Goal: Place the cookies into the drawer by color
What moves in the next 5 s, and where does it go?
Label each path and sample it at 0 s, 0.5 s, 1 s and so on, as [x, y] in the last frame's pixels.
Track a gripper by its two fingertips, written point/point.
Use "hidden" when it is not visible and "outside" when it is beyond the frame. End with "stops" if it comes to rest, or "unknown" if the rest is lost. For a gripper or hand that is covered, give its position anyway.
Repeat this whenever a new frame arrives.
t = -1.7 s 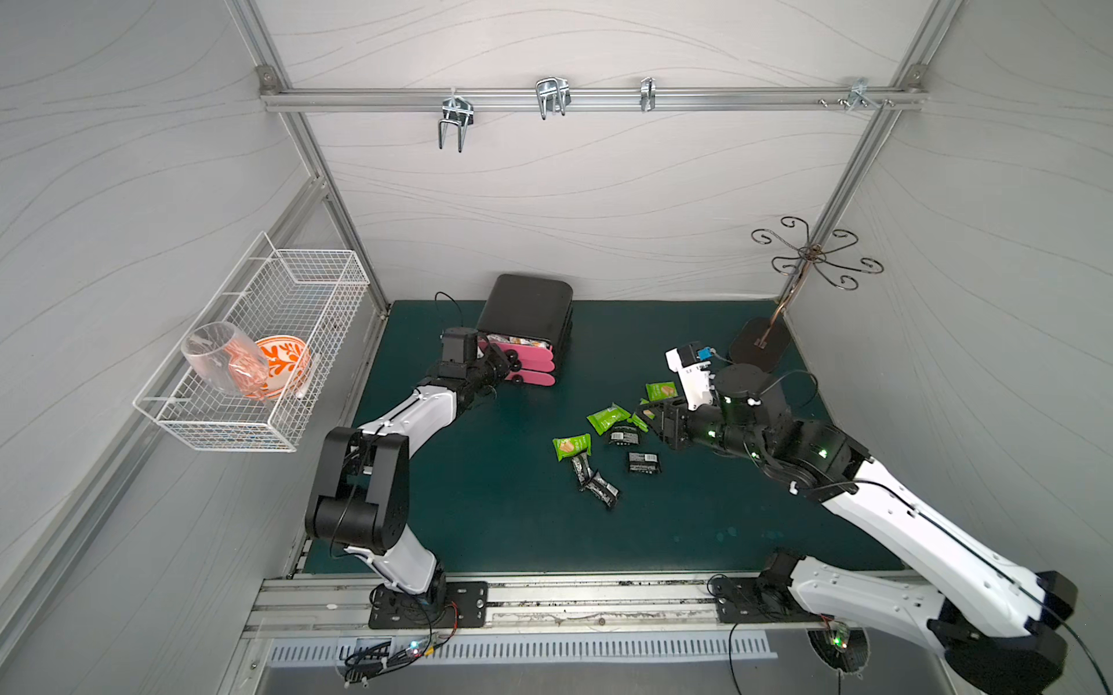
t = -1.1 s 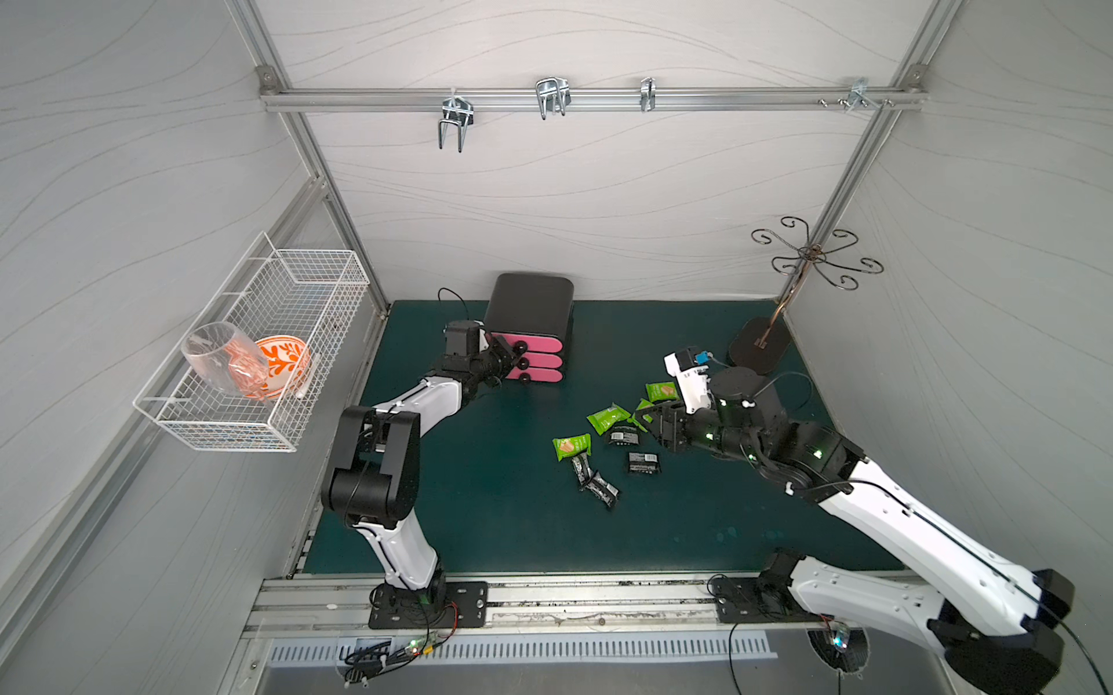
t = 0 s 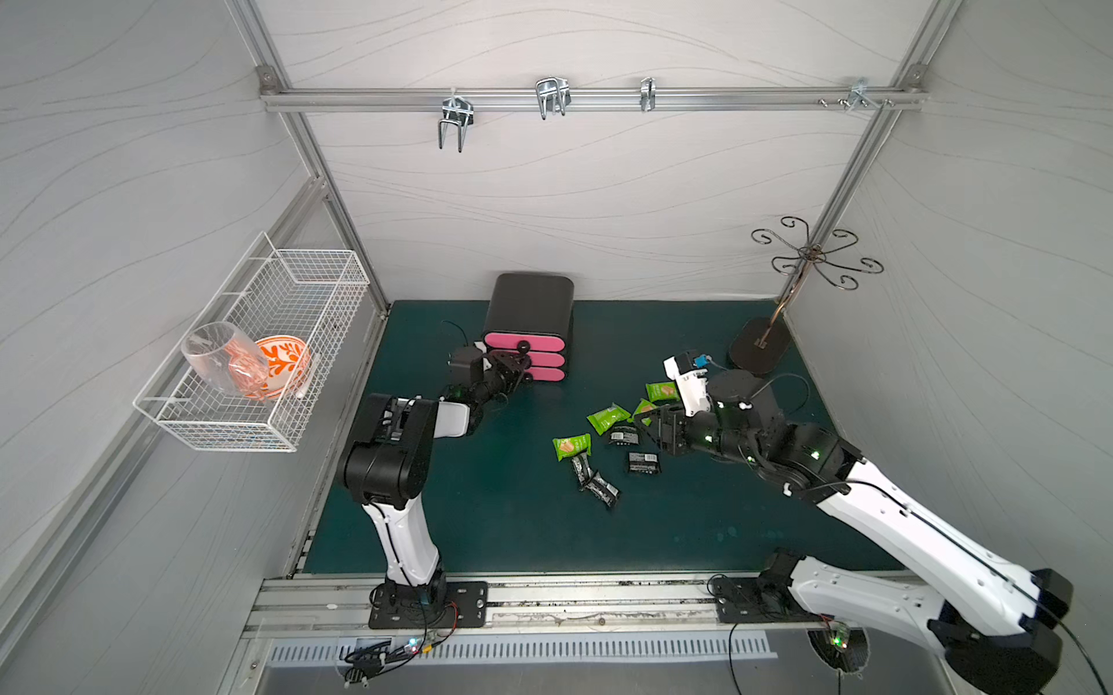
pink drawer: [525, 348] [527, 346] [530, 358] [532, 372] [530, 380] stops
left gripper: [523, 354]/[529, 363] [525, 354]/[530, 362] [528, 375]/[533, 382] [530, 398]/[535, 405] [527, 409]/[532, 416] [534, 420]/[537, 429] [573, 448]/[567, 466] [588, 464]/[575, 476] [594, 459]/[582, 470] [576, 418]/[563, 426] [562, 395]/[550, 404]

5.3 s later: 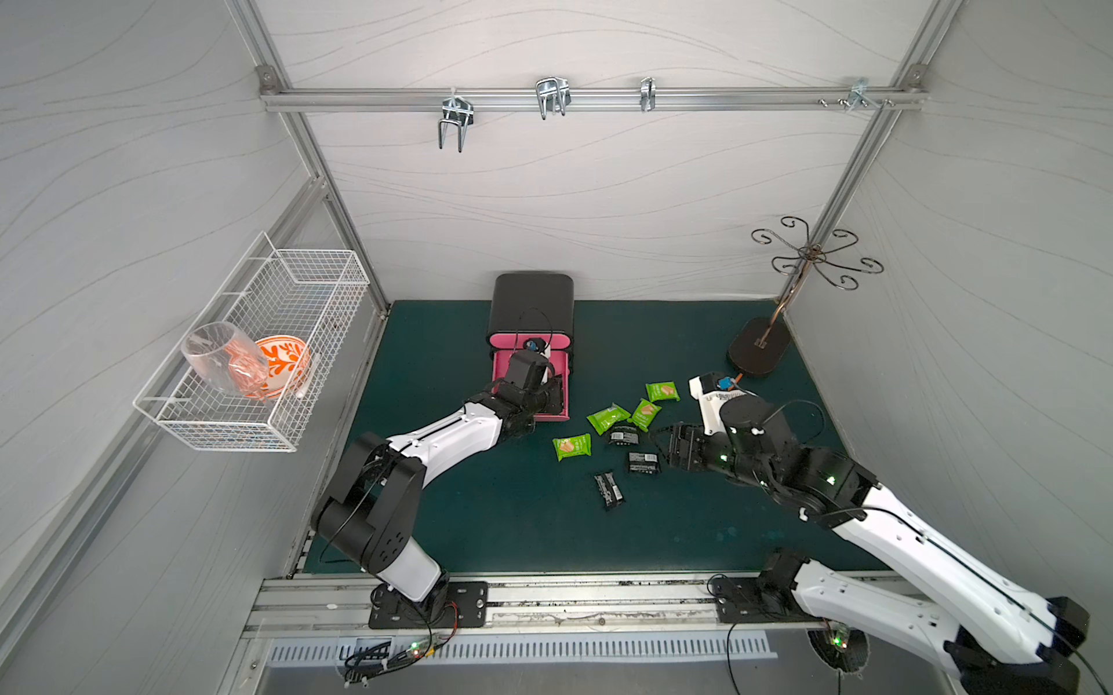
black cookie packet: [609, 490] [609, 490] [609, 490] [609, 490] [609, 490] [609, 490] hidden hidden hidden hidden [517, 400]
left gripper: [562, 394]/[550, 403] [563, 389]/[550, 398] [559, 383]/[549, 396] [548, 379]/[541, 398] [585, 419]/[579, 440] [614, 466]/[607, 490] [623, 487]/[607, 501] [619, 490]/[603, 497] [570, 419]/[555, 428] [551, 390]/[535, 402] [543, 378]/[524, 392]

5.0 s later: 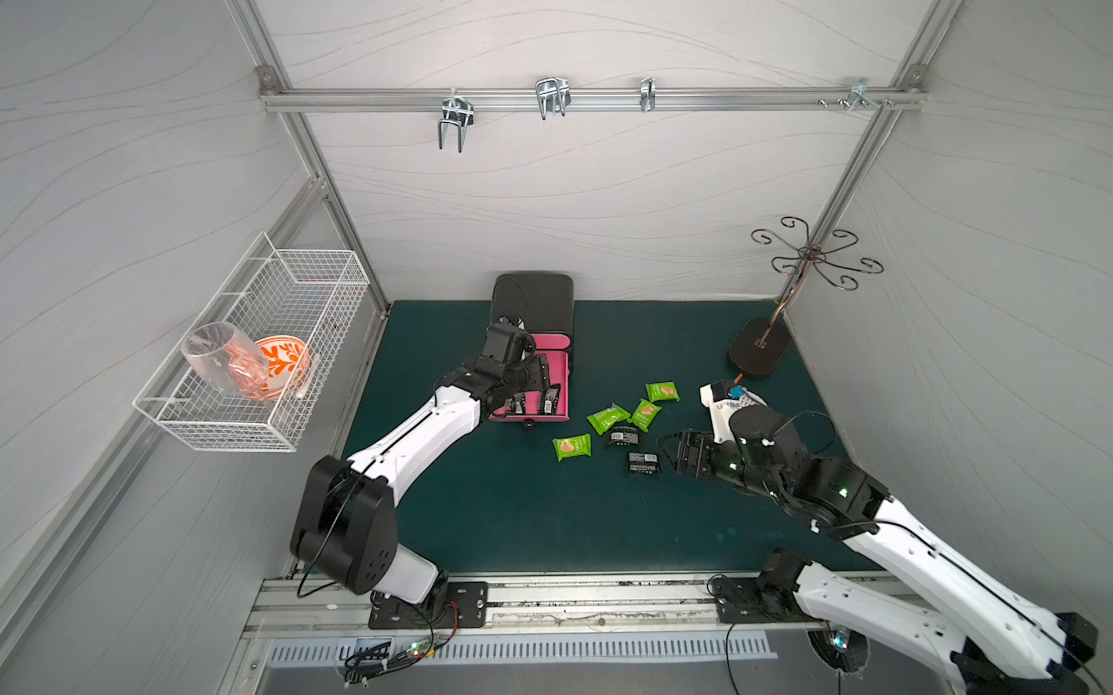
left gripper: [543, 377]/[523, 391] [641, 435]/[624, 454] [657, 449]/[637, 466] [665, 462]/[647, 475] [660, 468]/[642, 482] [661, 475]/[645, 488] [626, 437]/[611, 447] [578, 409]/[564, 417] [549, 397]/[535, 404] [550, 398]/[536, 407] [547, 388]/[536, 400]
right gripper: [663, 438]/[668, 462] [664, 438]/[669, 462] [688, 435]/[695, 461] [703, 433]/[710, 460] stops

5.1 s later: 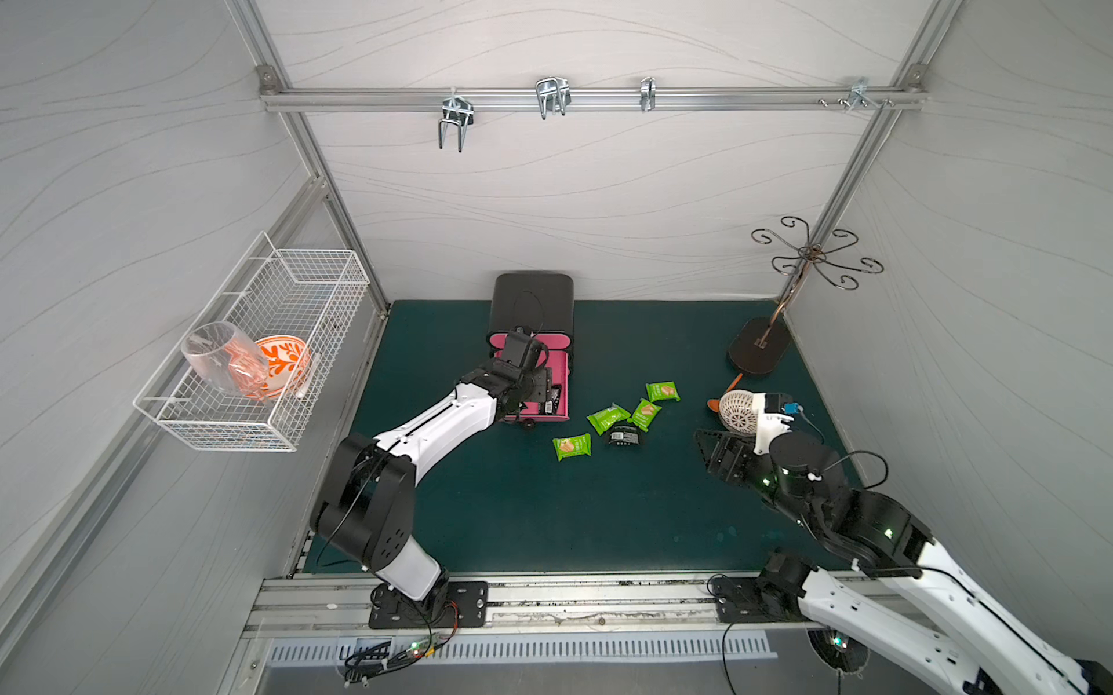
black cookie packet: [623, 436] [623, 436] [623, 436] hidden [623, 437] [623, 438] hidden hidden hidden hidden [539, 398]
left gripper: [546, 386]/[536, 398] [548, 394]/[527, 403] [579, 387]/[569, 408] [656, 440]/[637, 457] [643, 432]/[624, 445] [635, 443]/[618, 455] [626, 450]/[610, 462] [601, 417]/[586, 428] [560, 393]/[546, 402] [553, 385]/[537, 394] [555, 381]/[536, 389]

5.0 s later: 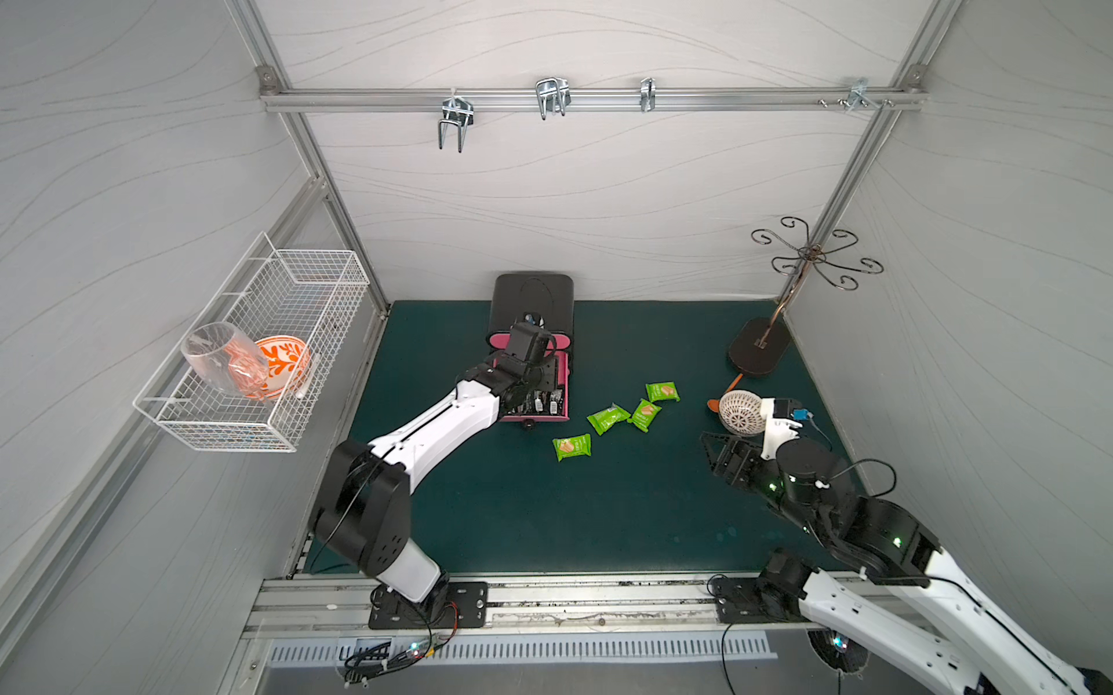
black cookie packet: [555, 400] [555, 400] [555, 400] [556, 392] [562, 384] stops
black cookie packet: [539, 398] [539, 398] [539, 398] [540, 390] [547, 382] stops
left gripper: [555, 381]/[536, 389] [517, 395]/[511, 415] [515, 436]/[508, 450] [522, 420]/[516, 431] [534, 409]/[529, 420] [541, 405]/[537, 416] [543, 400]/[544, 410] stops

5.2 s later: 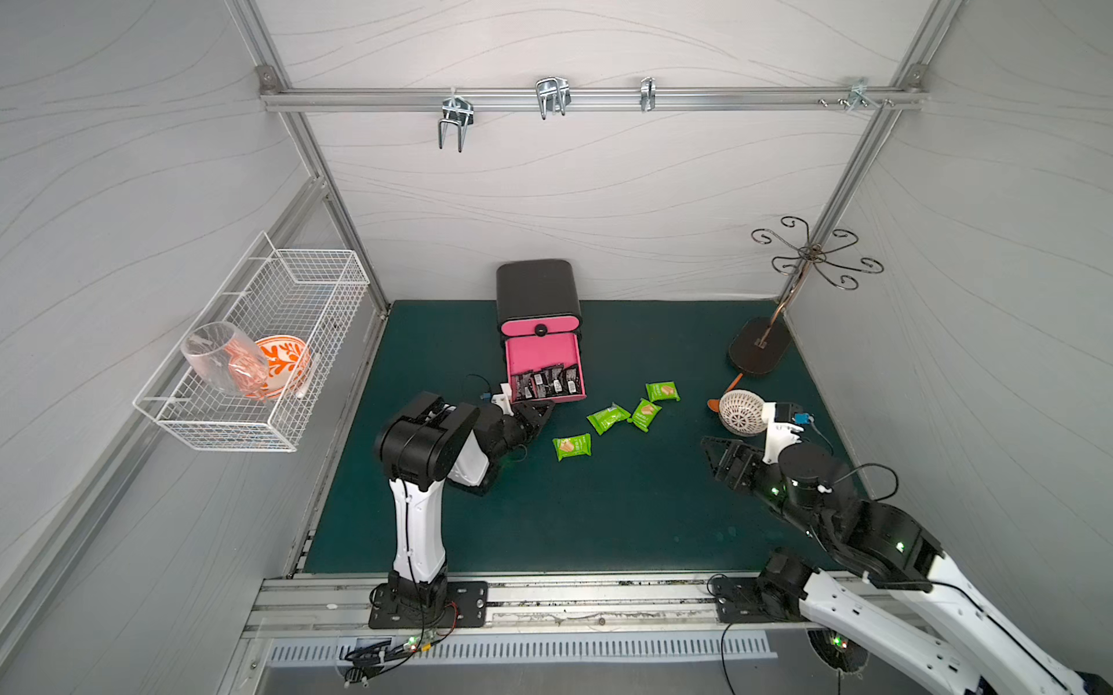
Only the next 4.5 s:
pink drawer: [544, 368] [543, 361] [542, 351] [541, 341] stops
black cookie packet: [570, 379] [570, 368] [568, 355] [565, 342] [565, 341] [565, 340] [565, 339] hidden hidden hidden
black cookie packet: [525, 384] [524, 373] [522, 360] [520, 346] [520, 344] [520, 343] [520, 342] hidden hidden hidden
black cookie packet: [539, 382] [538, 371] [536, 358] [534, 344] [534, 342] [534, 341] [534, 341] hidden hidden hidden
black cookie packet: [555, 379] [554, 368] [552, 355] [550, 342] [550, 341] [550, 340] [550, 339] hidden hidden hidden
left gripper: [550, 401]/[550, 410] [548, 391]/[549, 399] [546, 377]/[547, 385] [543, 361]/[544, 370] [532, 356]/[533, 367] [522, 356]/[523, 368] [522, 352]/[522, 363] [519, 345]/[521, 357] [499, 348]/[504, 365] [491, 359]/[497, 379]
right gripper: [704, 440]/[711, 467] [705, 440]/[712, 467] [706, 440]/[714, 468] [706, 441]/[715, 469] [706, 441]/[715, 469] [704, 441]/[712, 468] [703, 441]/[711, 468] [694, 437]/[702, 464] [618, 392]/[621, 412] [560, 365]/[565, 378]

